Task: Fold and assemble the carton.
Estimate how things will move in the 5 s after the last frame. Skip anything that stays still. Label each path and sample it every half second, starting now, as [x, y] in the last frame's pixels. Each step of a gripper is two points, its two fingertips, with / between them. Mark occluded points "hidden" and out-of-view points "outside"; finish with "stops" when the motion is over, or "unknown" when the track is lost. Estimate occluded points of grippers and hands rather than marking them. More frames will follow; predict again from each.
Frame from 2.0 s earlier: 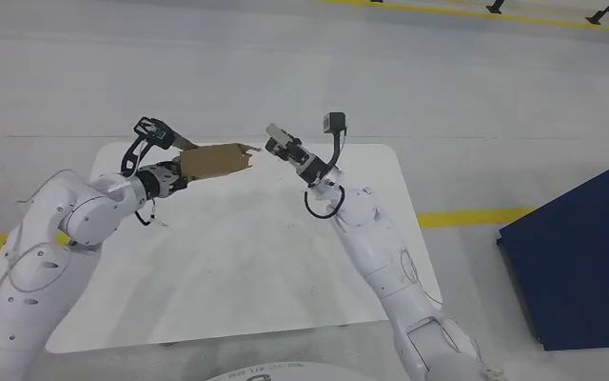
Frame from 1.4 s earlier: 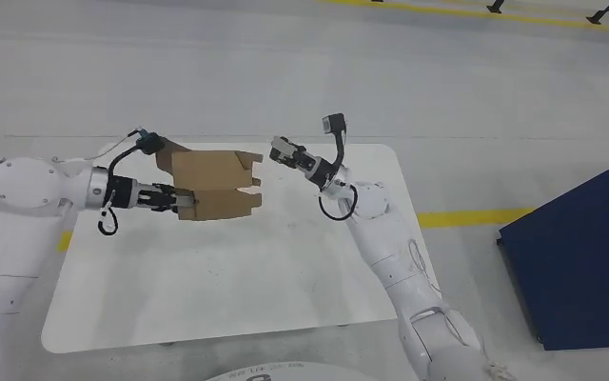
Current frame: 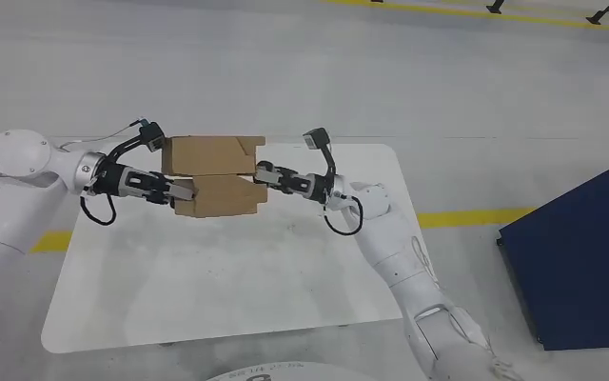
brown cardboard carton: [214, 175] [219, 182] [222, 185] [224, 185] [224, 170] [223, 158] [220, 160] stops
robot's left gripper: [197, 197]/[197, 197] [201, 204]/[201, 203] [205, 212]/[205, 211] [206, 208]/[206, 208] [192, 198]/[194, 193] [138, 143]/[140, 152] [179, 168]/[195, 198] [179, 154]/[191, 180] [194, 166]/[200, 187] [199, 169]/[197, 180] [197, 147]/[187, 163]
robot's right gripper: [256, 174]/[253, 171] [249, 178]/[247, 175] [248, 170]/[244, 169] [242, 173]/[242, 173] [244, 166]/[244, 166] [244, 146]/[244, 146] [239, 149]/[239, 149] [238, 150]/[238, 150] [237, 151]/[237, 151] [240, 150]/[240, 150] [238, 154]/[238, 154]

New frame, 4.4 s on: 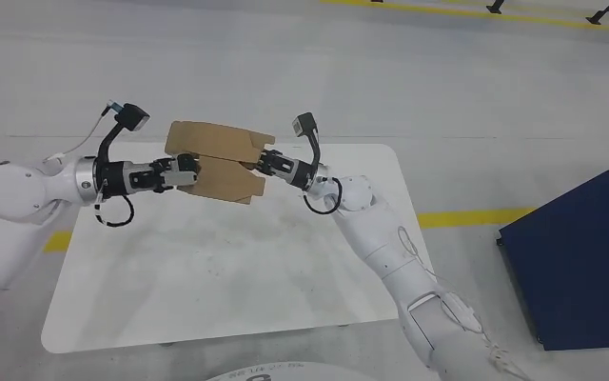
brown cardboard carton: [219, 161] [219, 158] [215, 170] [217, 161] [217, 164] [212, 166] [208, 167] [206, 167] [206, 171] [201, 168] [196, 164]
robot's left gripper: [197, 167]/[196, 179] [198, 152]/[194, 167] [185, 130]/[173, 139] [180, 178]/[159, 189] [190, 185]/[168, 181] [197, 175]/[173, 166] [192, 164]/[150, 144] [205, 166]/[172, 145] [213, 174]/[202, 166] [214, 173]/[213, 172] [199, 154]/[199, 154]
robot's right gripper: [240, 150]/[240, 150] [238, 153]/[238, 154] [235, 159]/[235, 159] [239, 152]/[239, 152] [239, 154]/[239, 154] [234, 161]/[234, 161] [231, 166]/[231, 166] [228, 169]/[228, 169] stops

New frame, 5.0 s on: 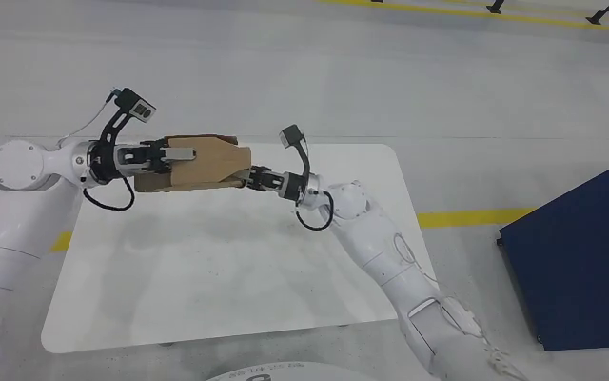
brown cardboard carton: [196, 164] [193, 162] [192, 171] [197, 187] [202, 195] [198, 183] [184, 168] [171, 147] [190, 145] [204, 148] [214, 151]
robot's left gripper: [199, 154]/[199, 154] [196, 153]/[195, 153] [193, 167]/[192, 167] [209, 196]/[209, 196] [214, 184]/[214, 184] [208, 163]/[207, 163] [187, 152]/[186, 152] [157, 129]/[157, 129] [182, 124]/[181, 123] [210, 129]/[210, 128] [222, 133]/[222, 133]
robot's right gripper: [228, 170]/[228, 170] [230, 170]/[231, 170] [232, 163]/[232, 165] [251, 134]/[247, 141] [220, 176]/[221, 179] [220, 185]/[220, 187] [248, 137]/[245, 144] [257, 145]/[250, 154] [245, 157]/[243, 159] [244, 162]/[241, 162] [240, 167]/[239, 165]

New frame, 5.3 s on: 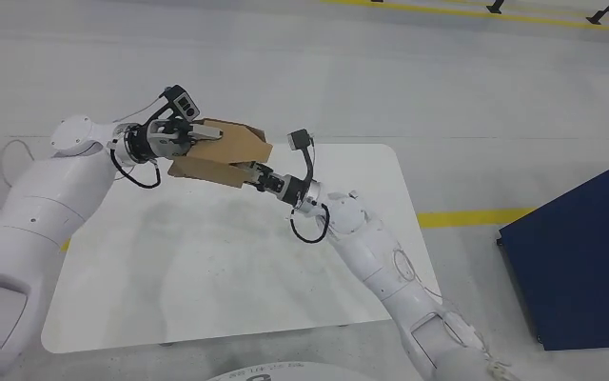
brown cardboard carton: [221, 152] [216, 151] [210, 150] [210, 146] [208, 146] [213, 156] [212, 154] [202, 146] [212, 155] [214, 158] [208, 155]
robot's left gripper: [225, 136]/[225, 135] [205, 125]/[204, 124] [206, 131]/[205, 131] [214, 135]/[214, 134] [202, 126]/[202, 126] [214, 140]/[214, 139] [214, 139]/[213, 138] [202, 127]/[201, 126] [215, 138]/[214, 138] [218, 142]/[217, 141] [209, 137]/[209, 136]
robot's right gripper: [236, 169]/[239, 165] [256, 159]/[248, 157] [236, 181]/[236, 171] [225, 171]/[230, 167] [253, 158]/[243, 159] [230, 168]/[231, 168] [231, 162]/[231, 162] [244, 170]/[232, 166] [238, 166]/[233, 163] [225, 163]/[229, 160] [269, 134]/[253, 140]

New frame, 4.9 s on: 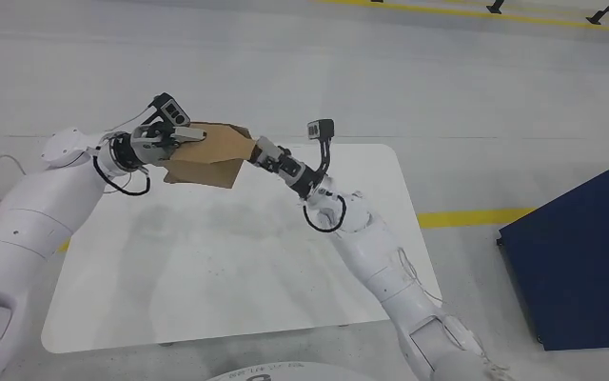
brown cardboard carton: [207, 154] [208, 157] [204, 157] [196, 155] [193, 158] [194, 159] [196, 160] [196, 165] [196, 169] stops
robot's left gripper: [209, 136]/[209, 136] [211, 140]/[211, 139] [211, 140]/[211, 140] [201, 137]/[201, 136] [210, 144]/[209, 144] [207, 145]/[206, 145] [209, 147]/[209, 146] [215, 159]/[215, 158] [208, 154]/[208, 153] [208, 157]/[207, 156] [214, 163]/[214, 162]
robot's right gripper: [262, 141]/[249, 144] [246, 143]/[241, 149] [237, 149]/[237, 152] [266, 165]/[249, 160] [228, 165]/[236, 163] [227, 163]/[234, 161] [222, 170]/[234, 166] [216, 175]/[232, 169] [229, 168]/[239, 162] [227, 179]/[238, 170] [214, 180]/[230, 171]

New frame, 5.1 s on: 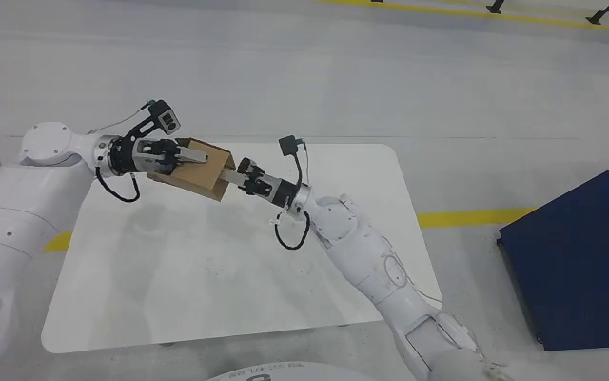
brown cardboard carton: [195, 169] [203, 187] [210, 205] [214, 210] [214, 210] [214, 210] [217, 207] [222, 209] [229, 216] [235, 221] [238, 222]
robot's left gripper: [211, 159]/[210, 159] [214, 167]/[214, 167] [219, 204]/[227, 204] [218, 190]/[264, 187] [165, 188]/[199, 175] [171, 204]/[210, 189] [196, 198]/[209, 195] [206, 194]/[206, 194] [215, 205]/[216, 205] [224, 208]/[224, 208] [226, 212]/[227, 212]
robot's right gripper: [222, 174]/[236, 166] [258, 160]/[261, 153] [313, 153]/[298, 145] [299, 161]/[287, 151] [270, 150]/[269, 149] [270, 148]/[269, 147] [275, 150]/[271, 147] [279, 145]/[274, 144] [218, 209]/[240, 201] [228, 206]/[228, 206] [243, 219]/[243, 219]

